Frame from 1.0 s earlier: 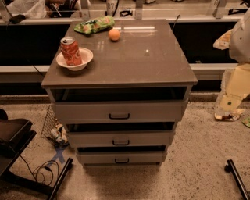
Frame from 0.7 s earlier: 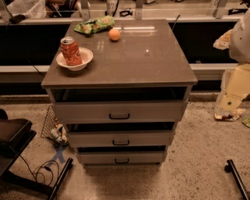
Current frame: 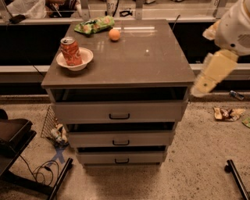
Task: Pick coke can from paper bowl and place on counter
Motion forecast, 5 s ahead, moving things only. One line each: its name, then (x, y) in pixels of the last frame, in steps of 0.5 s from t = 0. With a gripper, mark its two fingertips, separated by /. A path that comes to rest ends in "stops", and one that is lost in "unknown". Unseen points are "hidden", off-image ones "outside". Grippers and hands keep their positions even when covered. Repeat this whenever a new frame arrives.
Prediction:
red coke can: (71, 52) (71, 52) (71, 52) (71, 52) (71, 52) (71, 52) (71, 52) (69, 52) (67, 52) (66, 53) (65, 54)
robot gripper: (196, 93)/(204, 34) (163, 91)/(180, 39) (130, 88)/(157, 44) (120, 79)/(150, 34) (113, 74)/(145, 31) (89, 69)/(120, 33) (65, 63)/(95, 34) (58, 58)/(81, 36) (51, 52)/(67, 38) (51, 51)/(64, 39) (50, 52)/(63, 40)

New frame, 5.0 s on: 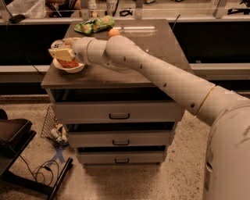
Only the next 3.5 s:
red coke can: (65, 54) (74, 41) (83, 28) (96, 21) (115, 26) (126, 45) (129, 53) (129, 53)
robot gripper: (50, 52)/(63, 40) (59, 35)/(69, 26) (69, 19)/(76, 12) (82, 9)/(88, 4) (102, 14)/(110, 9) (115, 36)/(124, 30) (118, 44)/(127, 38) (119, 43)/(128, 38)

